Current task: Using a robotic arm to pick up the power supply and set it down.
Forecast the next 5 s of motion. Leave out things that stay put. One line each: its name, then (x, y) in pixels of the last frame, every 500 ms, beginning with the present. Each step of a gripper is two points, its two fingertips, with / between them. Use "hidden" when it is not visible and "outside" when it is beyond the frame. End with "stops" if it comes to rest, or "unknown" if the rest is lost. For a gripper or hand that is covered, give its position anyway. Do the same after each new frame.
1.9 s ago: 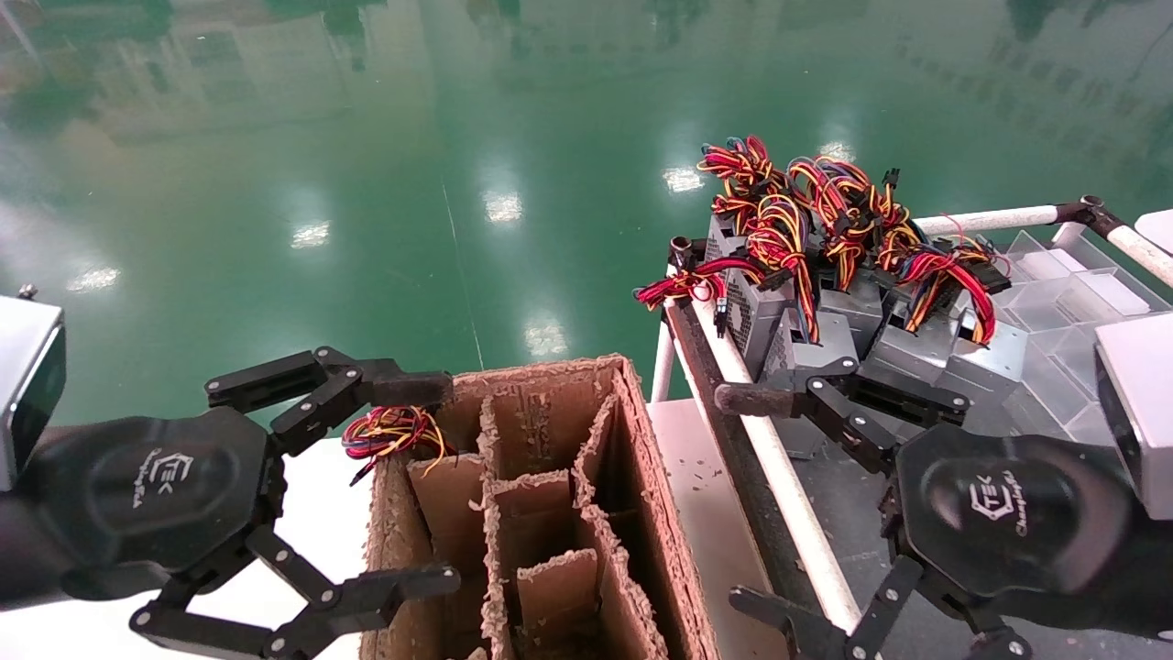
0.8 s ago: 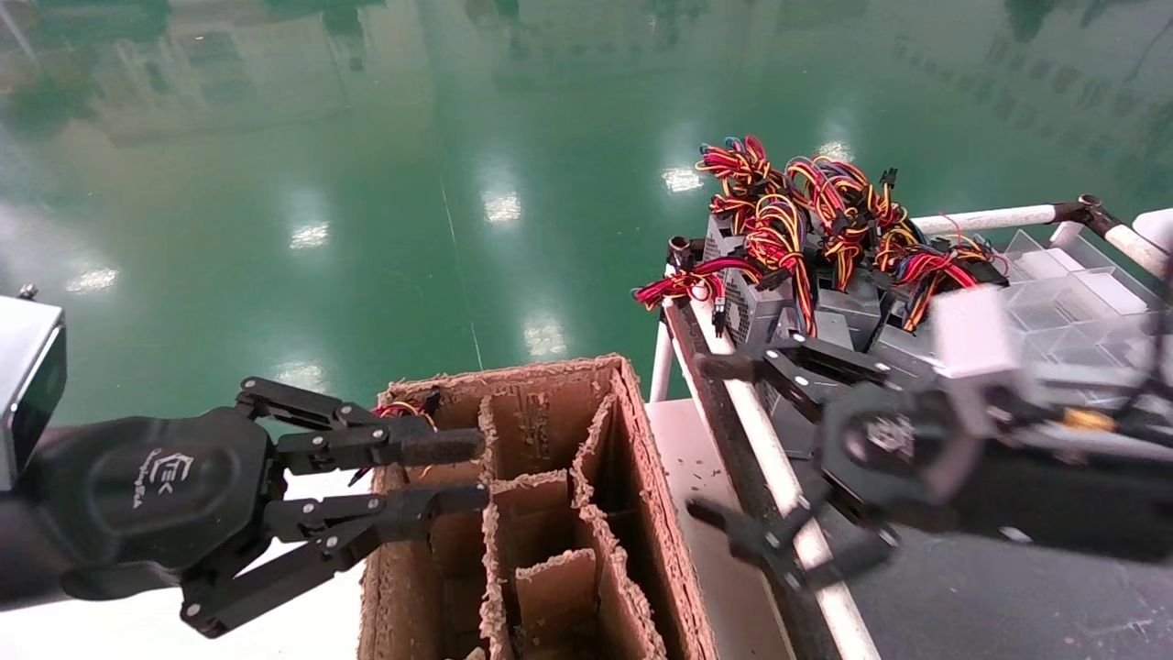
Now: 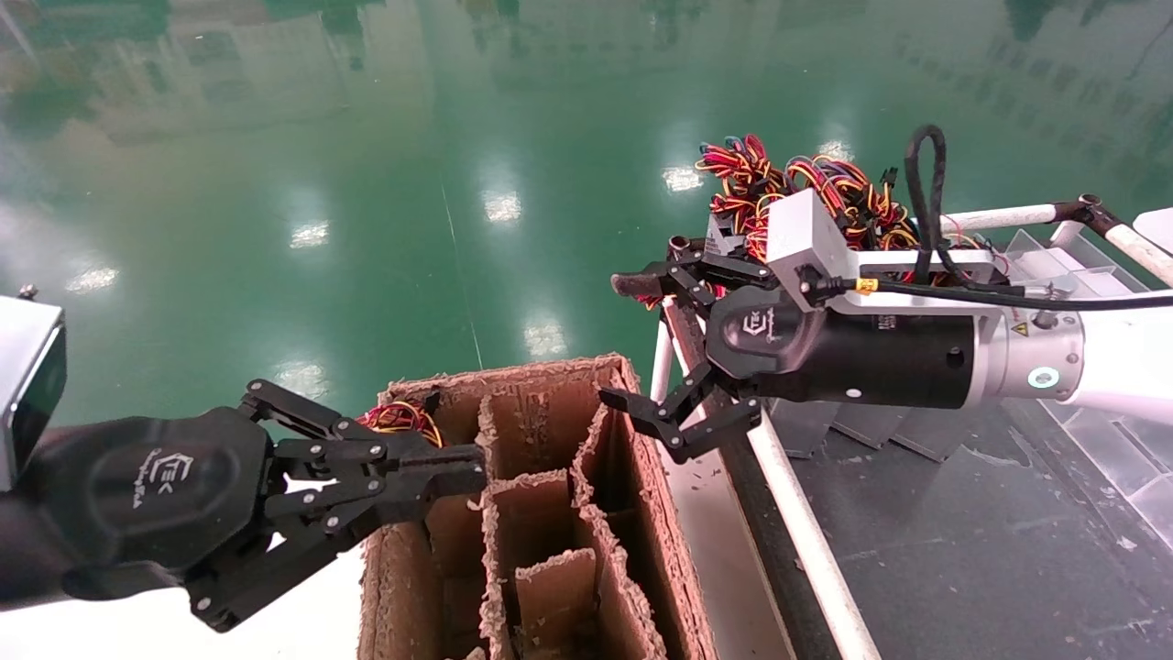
robot's left gripper: (395, 461)/(396, 451) (393, 476)/(395, 437) (377, 517)/(384, 405) (356, 547)/(369, 385) (350, 554)/(365, 380) stops
robot's right gripper: (582, 393)/(606, 305) (566, 395)/(591, 308) (465, 424)/(494, 338) (426, 430)/(463, 353) (389, 411)/(434, 340) (346, 442)/(396, 369) (322, 456)/(375, 381) (319, 458)/(372, 382) (317, 478)/(369, 401) (300, 477)/(351, 398) (312, 467)/(354, 402)

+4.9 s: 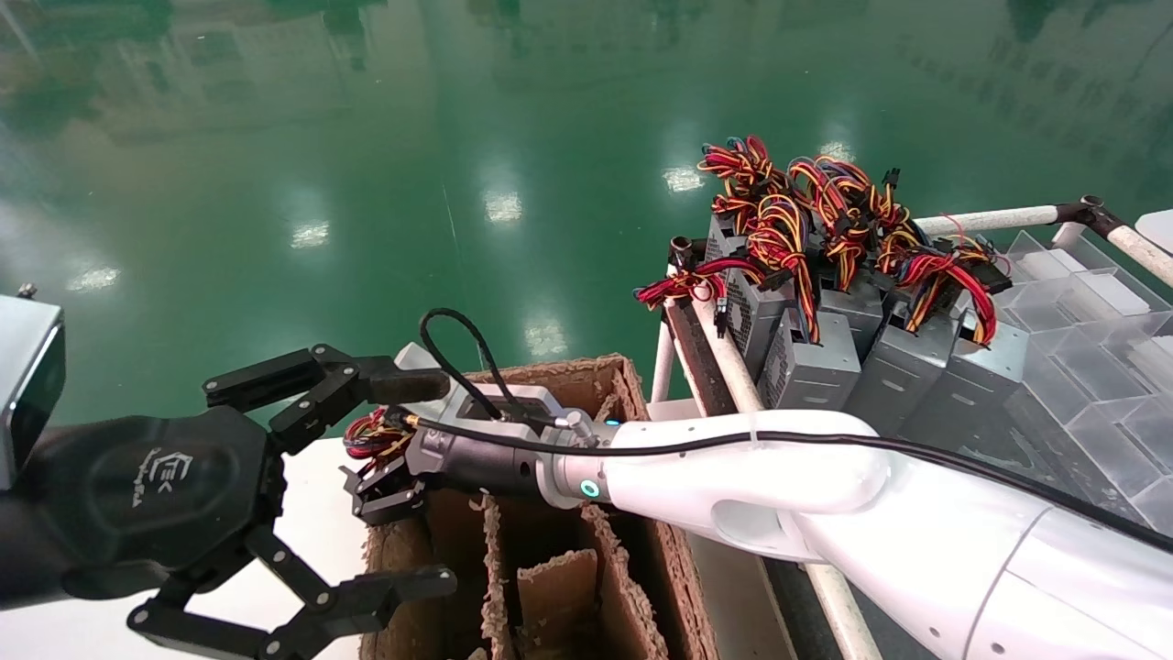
grey power supply with coloured cables: (436, 482) (433, 482) (431, 480) (434, 465) (438, 449) (452, 411) (482, 337) (578, 263) (682, 287) (705, 404) (811, 434)
robot's right gripper: (309, 470)/(354, 400) (322, 451)/(348, 410) (333, 432)/(343, 418) (339, 404)/(342, 399) (336, 360)/(339, 356) (348, 275)/(352, 271) (388, 154)/(392, 150) outside outside (835, 33)/(838, 24) (1054, 250)/(1057, 243)

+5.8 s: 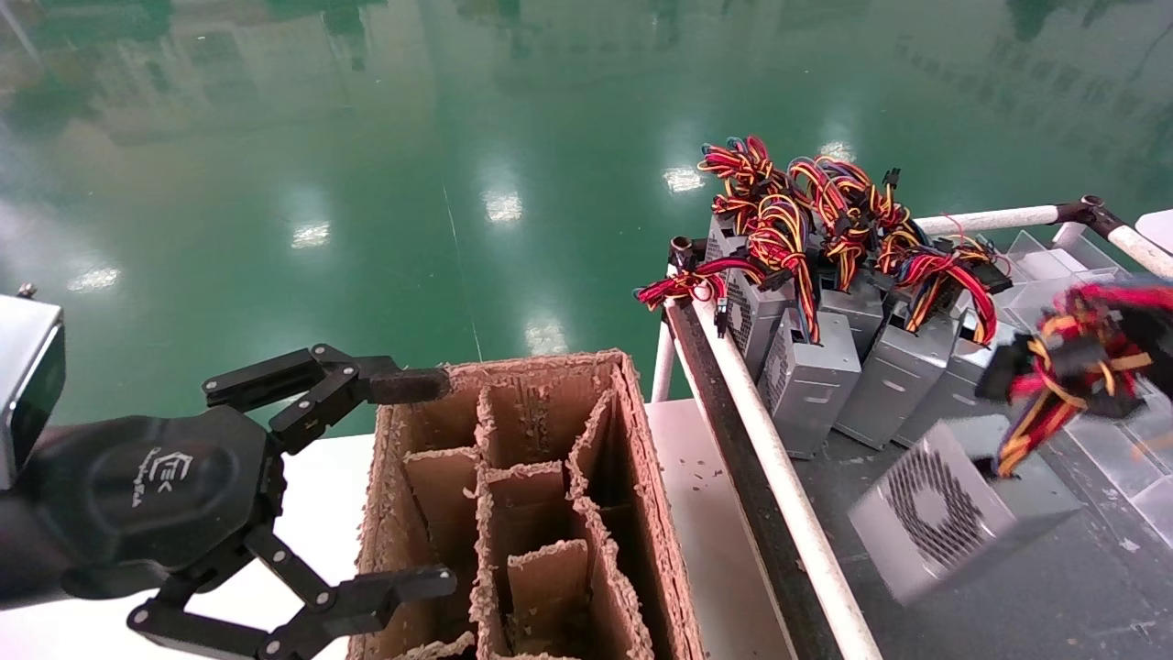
grey power supply with coloured cables: (979, 482) (971, 451) (964, 420) (951, 424) (938, 428) (927, 431) stops
robot's right gripper: (1108, 312)/(1111, 307) (1073, 256)/(1077, 252) (1069, 241)/(1073, 238) (1031, 253)/(1038, 248) (1009, 266)/(1035, 248) (982, 217)/(1045, 164) (876, 235)/(941, 140) (775, 322)/(821, 200) (717, 442)/(745, 297) (699, 556)/(715, 398) (699, 586)/(712, 427)

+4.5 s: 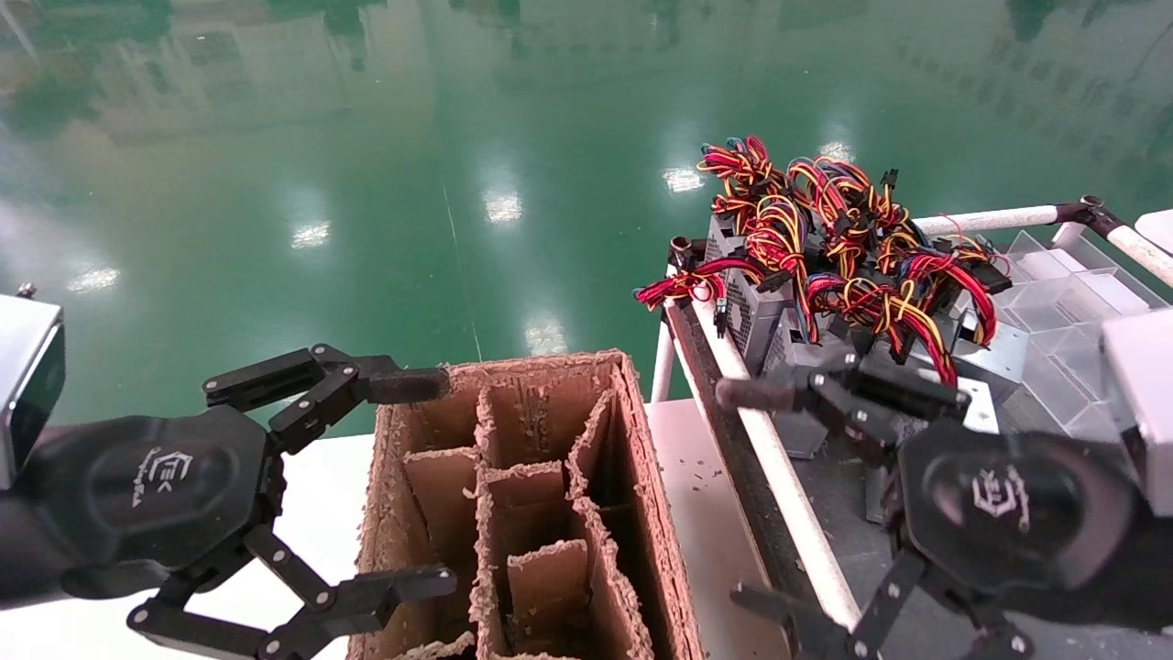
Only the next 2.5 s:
robot's right gripper: (699, 556)/(715, 398) (699, 586)/(712, 427) (699, 576)/(713, 418) stops

